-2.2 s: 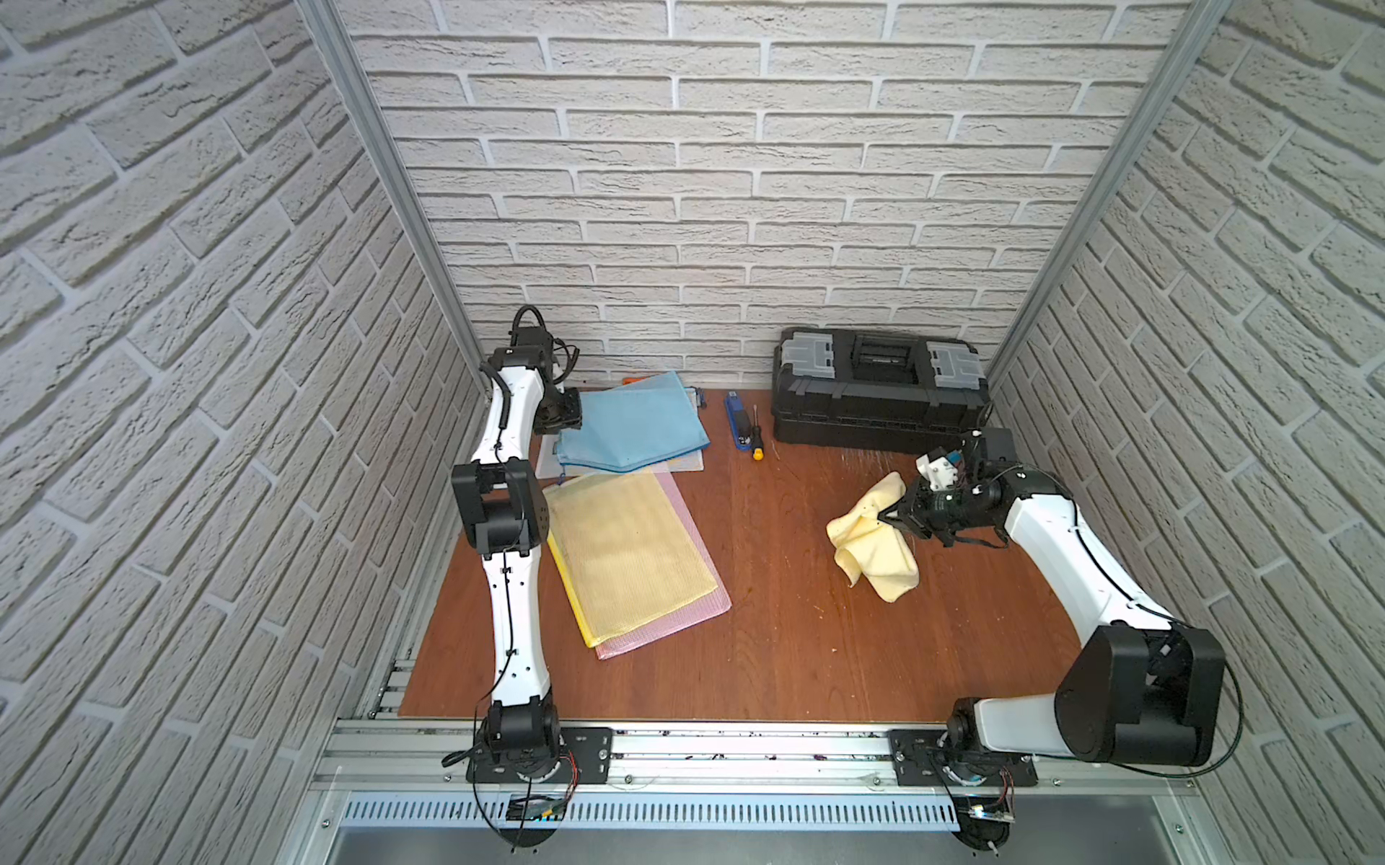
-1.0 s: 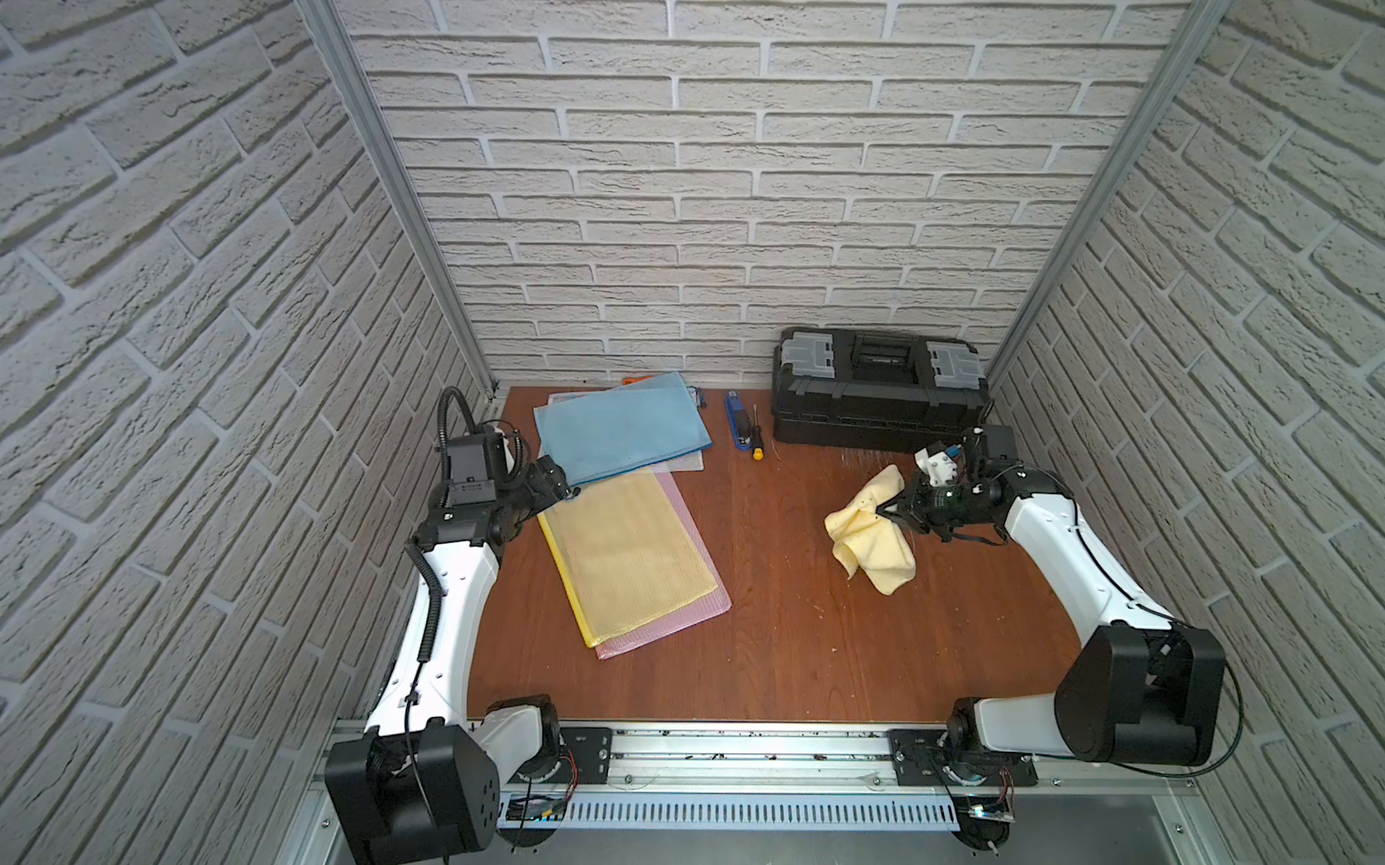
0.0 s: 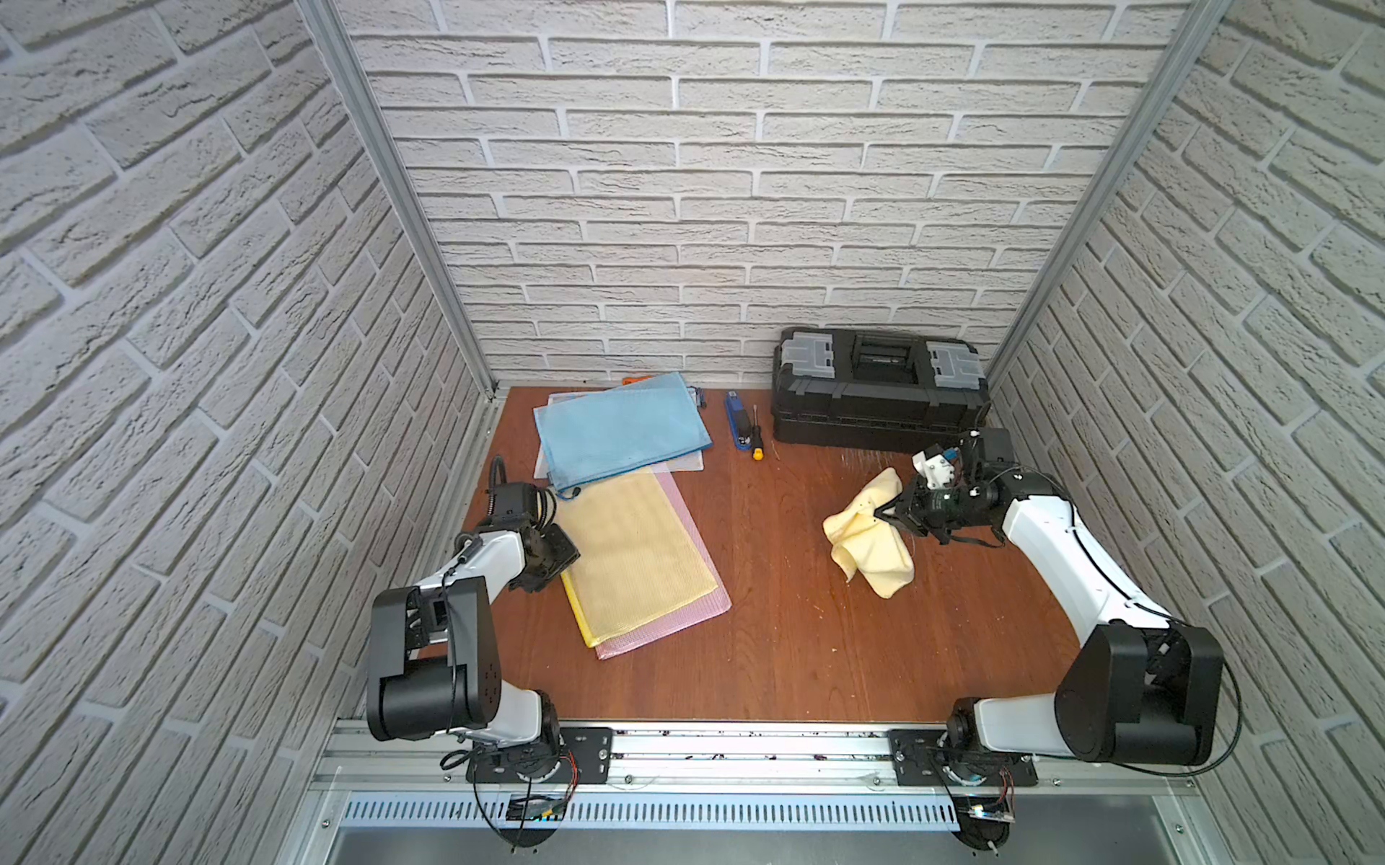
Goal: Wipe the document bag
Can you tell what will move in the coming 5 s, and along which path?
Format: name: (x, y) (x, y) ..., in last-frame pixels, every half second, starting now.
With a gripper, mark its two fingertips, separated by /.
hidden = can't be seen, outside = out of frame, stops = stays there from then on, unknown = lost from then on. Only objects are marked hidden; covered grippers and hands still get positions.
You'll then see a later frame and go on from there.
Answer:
yellow document bag: (625, 554) (628, 550) (637, 541) (772, 550) (817, 601) (829, 614) (827, 609) (817, 567) stops
pale yellow cloth: (870, 536) (869, 537) (868, 534) (884, 509) (878, 532) (839, 598) (826, 628) (806, 587) (812, 584) (814, 584) (789, 592)
robot's left gripper: (554, 572)/(573, 555) (562, 559)/(563, 558) (575, 509)/(576, 508) (770, 504)/(771, 504) (775, 550)/(793, 547) (754, 546)/(755, 546) (738, 627)/(738, 627) (728, 606)/(728, 606) (726, 589)/(726, 589) (739, 597)/(739, 597) (739, 600)/(739, 600)
robot's right gripper: (876, 515)/(877, 515) (876, 516)/(877, 516) (874, 516)/(874, 516) (902, 482)/(902, 482) (905, 501)/(905, 501) (839, 577)/(839, 577) (810, 620)/(810, 620) (791, 569)/(791, 569) (797, 570)/(797, 571) (798, 570)/(798, 570) (761, 583)/(762, 583)

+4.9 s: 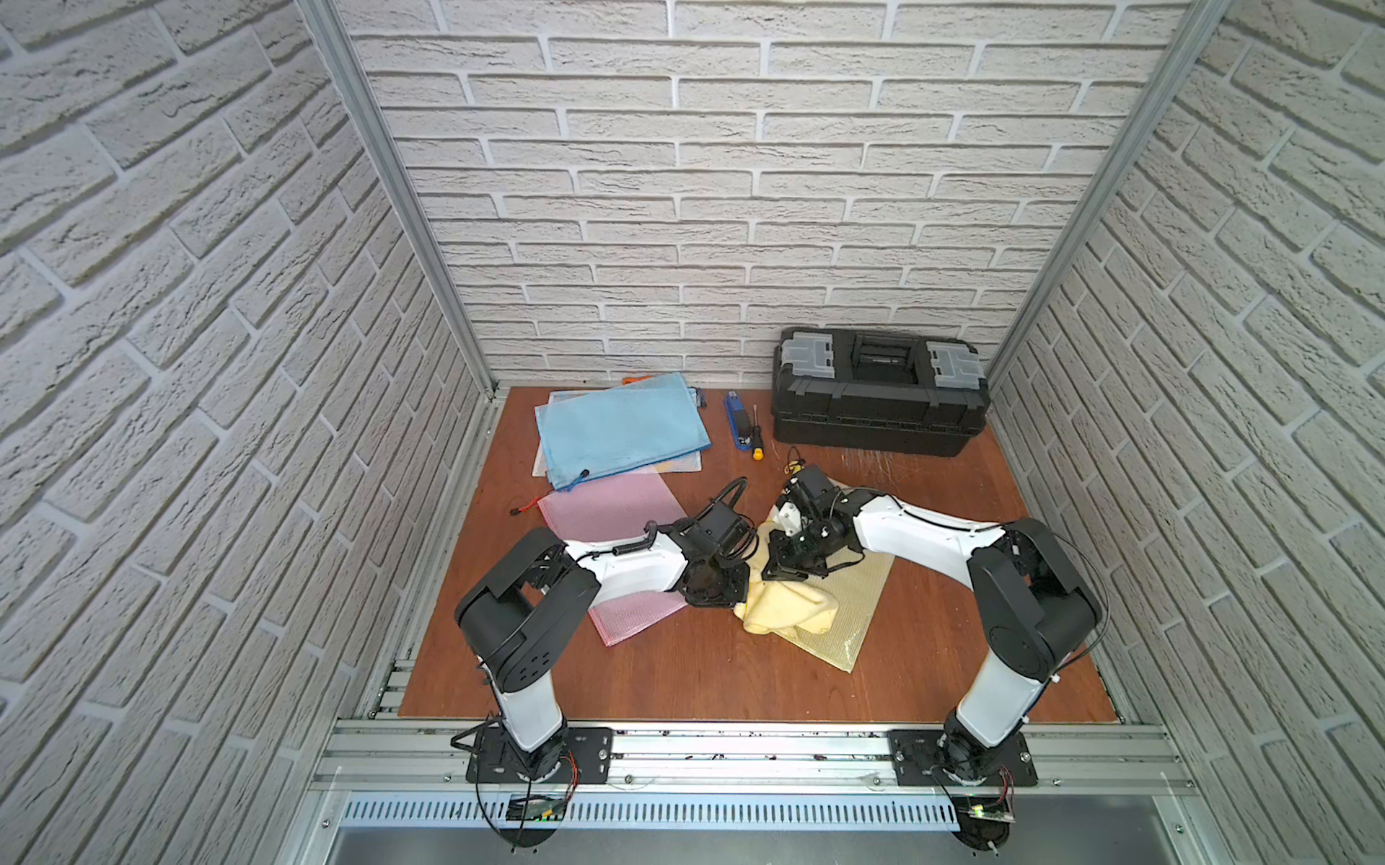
yellow document bag: (818, 567) (820, 565) (818, 573) (816, 595) (809, 586) stops
pale yellow cloth: (788, 597) (799, 560) (835, 530) (809, 612) (827, 629) (876, 556) (832, 596) (824, 583) (884, 542) (855, 619) (856, 583)
robot's right gripper: (766, 577)/(766, 577) (795, 531)/(795, 531) (825, 511)/(825, 511) (802, 587)/(802, 587) (814, 614)/(815, 614) (879, 526)/(879, 527) (817, 582)/(817, 582) (813, 554)/(813, 554) (897, 509)/(897, 509) (853, 608)/(853, 608) (844, 599)/(844, 600)

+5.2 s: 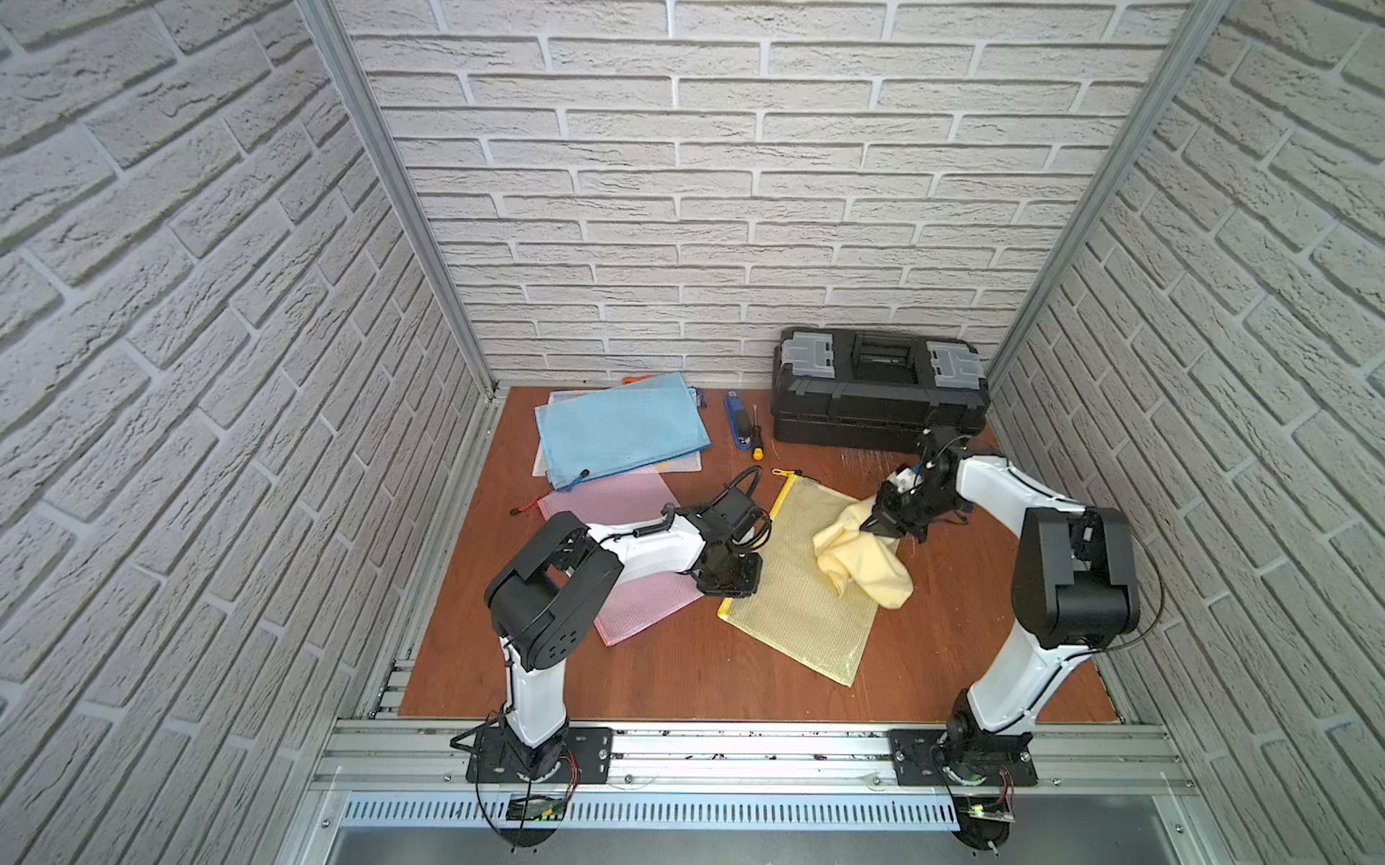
yellow document bag: (811, 575) (811, 575) (811, 575) (810, 578) (806, 581) (806, 580) (803, 565) (785, 518) (771, 480) (777, 479) (783, 478)
pale yellow cloth: (861, 556) (833, 569) (804, 562) (830, 553) (836, 602) (835, 600) (834, 592) (871, 546) (918, 505) (885, 536) (853, 567)
robot's left gripper: (749, 594)/(749, 594) (749, 594)/(749, 594) (749, 594)/(749, 594) (738, 587)/(754, 589) (721, 571)/(765, 577) (713, 599)/(750, 602) (746, 603)/(746, 603) (738, 504)/(739, 504) (775, 546)/(775, 547) (723, 519)/(724, 520) (717, 450)/(718, 450)
robot's right gripper: (864, 530)/(864, 531) (823, 549)/(824, 549) (787, 524)/(787, 524) (843, 510)/(843, 511) (831, 589)/(831, 589) (827, 586)/(828, 587) (827, 586)/(827, 586) (884, 479)/(884, 479) (954, 477)/(954, 477) (953, 485)/(953, 486) (860, 544)/(861, 544)

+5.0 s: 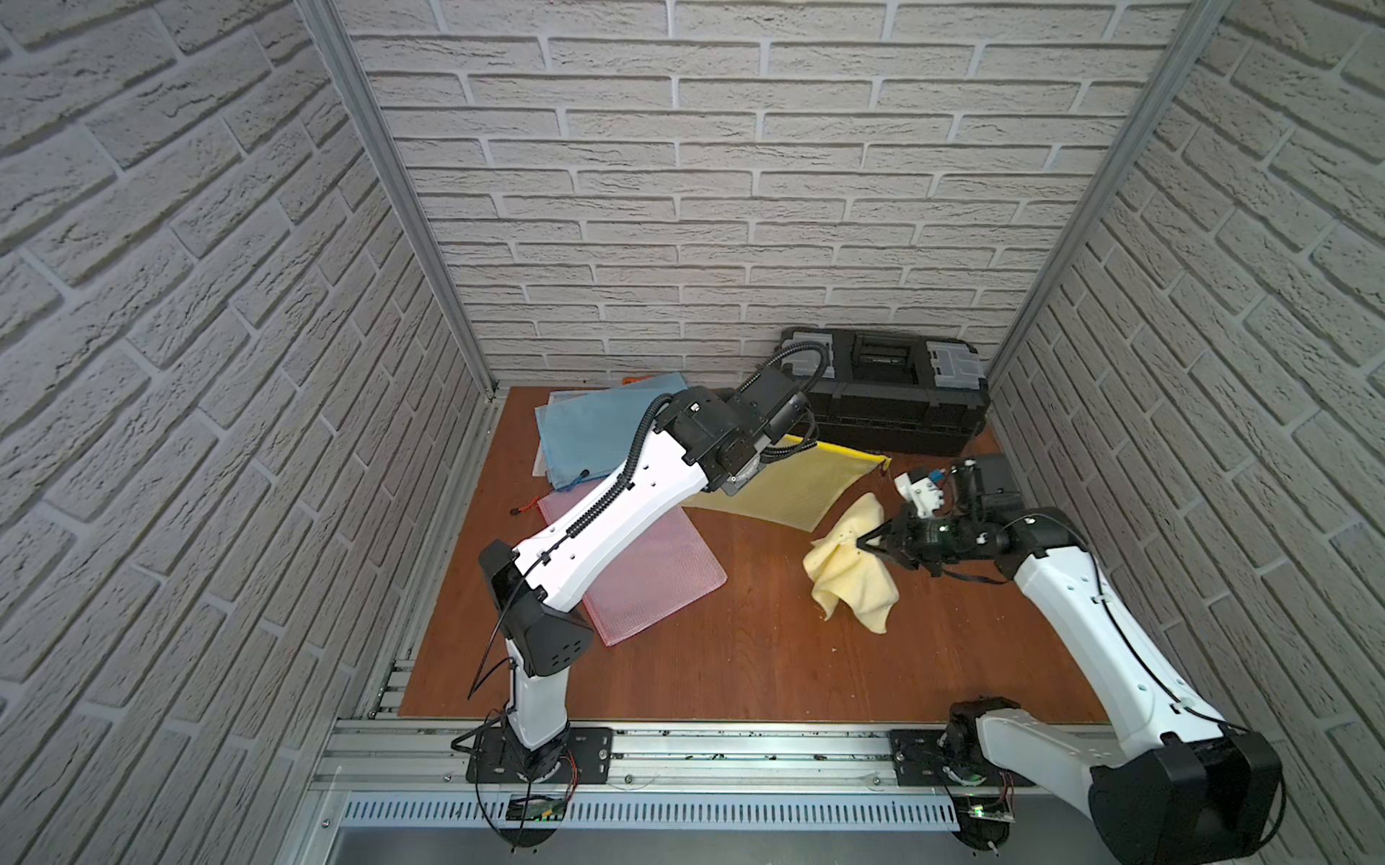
yellow document bag: (783, 478) (796, 498) (808, 518) (820, 538) (788, 507) (834, 565) (842, 586) (842, 586) (843, 561) (840, 550) (835, 564)
pale yellow cloth: (853, 567) (879, 559) (905, 551) (931, 543) (946, 529) (961, 530) (901, 559) (855, 601) (839, 589) (836, 576) (841, 589)
robot's left gripper: (717, 450)/(718, 450) (775, 546)/(776, 547) (847, 595)/(848, 596) (753, 513)/(753, 513) (760, 517)/(760, 518) (820, 571)/(837, 629) (745, 520)/(757, 526) (771, 588)/(772, 588) (763, 606)/(763, 606) (753, 582)/(755, 582) (754, 584)/(754, 584)
robot's right gripper: (861, 544)/(861, 544) (815, 495)/(815, 495) (917, 516)/(917, 516) (938, 518)/(938, 518) (948, 504)/(948, 504) (973, 509)/(974, 509) (906, 525)/(906, 525) (849, 598)/(849, 599) (824, 556)/(824, 556) stops

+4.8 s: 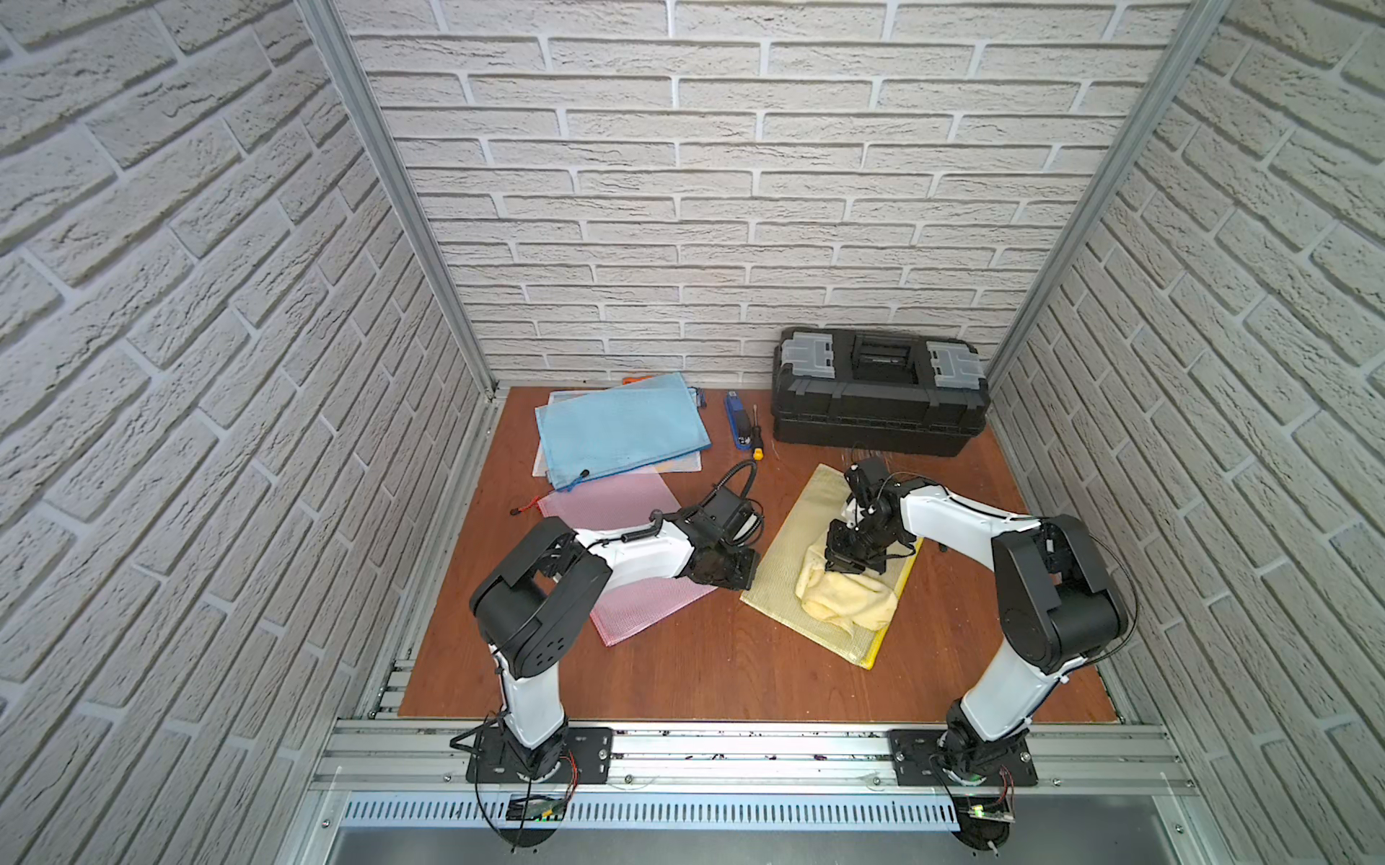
pale yellow cloth: (846, 590) (833, 587) (809, 582) (821, 521) (802, 586) (825, 585) (881, 525) (831, 638) (866, 584) (902, 538) (853, 616)
robot's right gripper: (828, 569)/(829, 569) (816, 562)/(817, 562) (767, 588)/(767, 588) (824, 485)/(824, 485) (811, 536)/(811, 537) (825, 564)/(825, 564) (885, 503)/(886, 503) (827, 609)/(828, 610) (871, 556)/(871, 556) (920, 500)/(920, 501) (838, 597)/(839, 597)

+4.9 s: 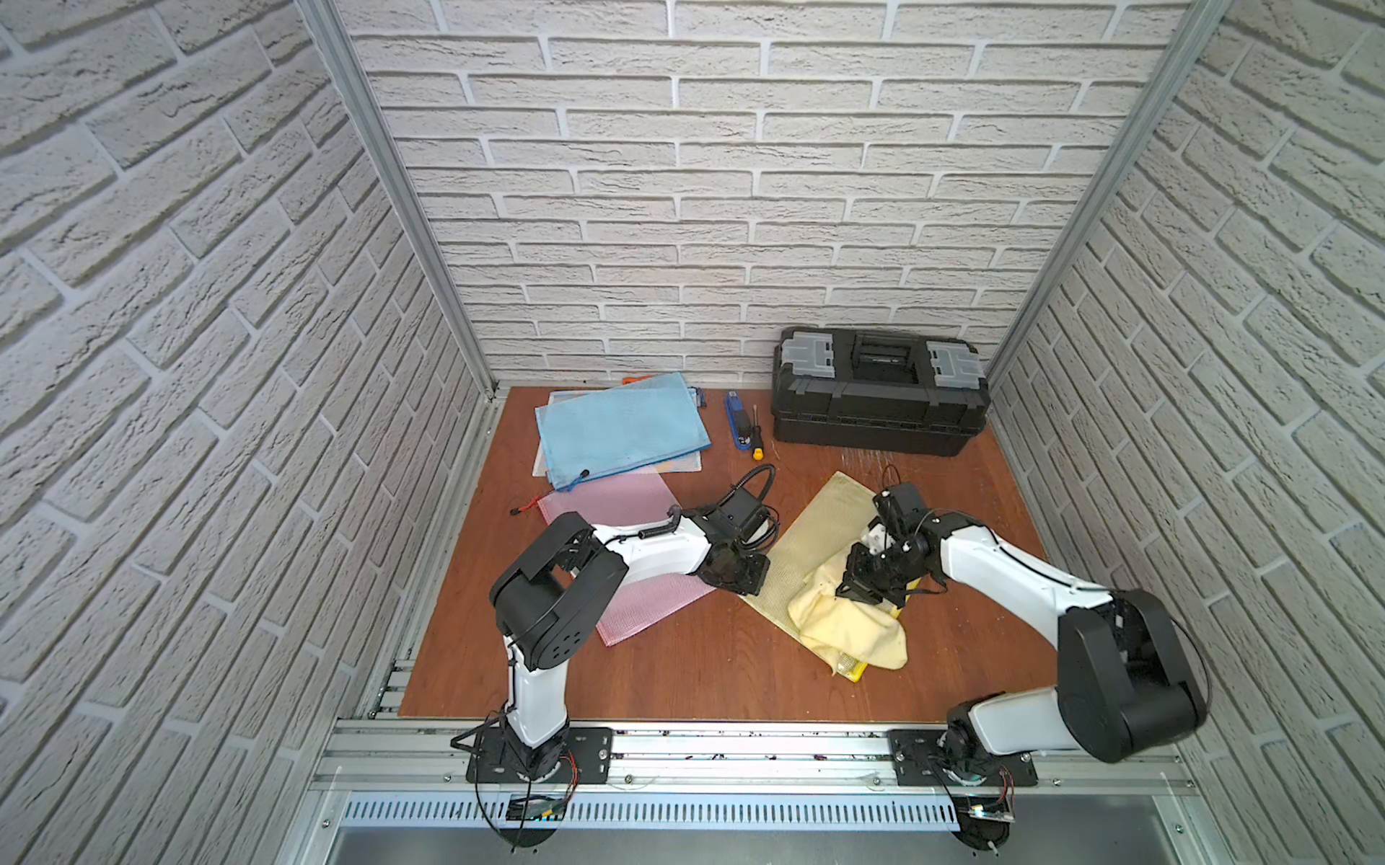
yellow document bag: (842, 573) (840, 571) (840, 571) (840, 571) (840, 571) (840, 571) (840, 571) (838, 569) (826, 556) (791, 508) (716, 409)
pale yellow cloth: (846, 623) (898, 569) (957, 541) (1014, 522) (1035, 515) (1034, 513) (1032, 513) (1030, 511) (1030, 510) (1027, 511) (1019, 517)
robot's left gripper: (754, 586)/(754, 586) (744, 574)/(745, 574) (748, 546)/(783, 573) (827, 592)/(857, 637) (848, 609)/(872, 651) (846, 627)/(870, 665) (861, 643)/(880, 675) (857, 650)/(867, 666) (850, 644)/(851, 644) (767, 510)/(768, 510) (669, 374)/(669, 374)
robot's right gripper: (841, 593)/(842, 594) (891, 541)/(891, 542) (955, 512)/(956, 513) (1051, 492)/(1052, 493) (1060, 494)/(1060, 494) (1058, 492)/(1058, 492) (1055, 491)/(1055, 492) (1054, 491)/(1054, 491) (1054, 491)/(1054, 491) (1051, 491)/(1051, 492) (1043, 496)/(1043, 496)

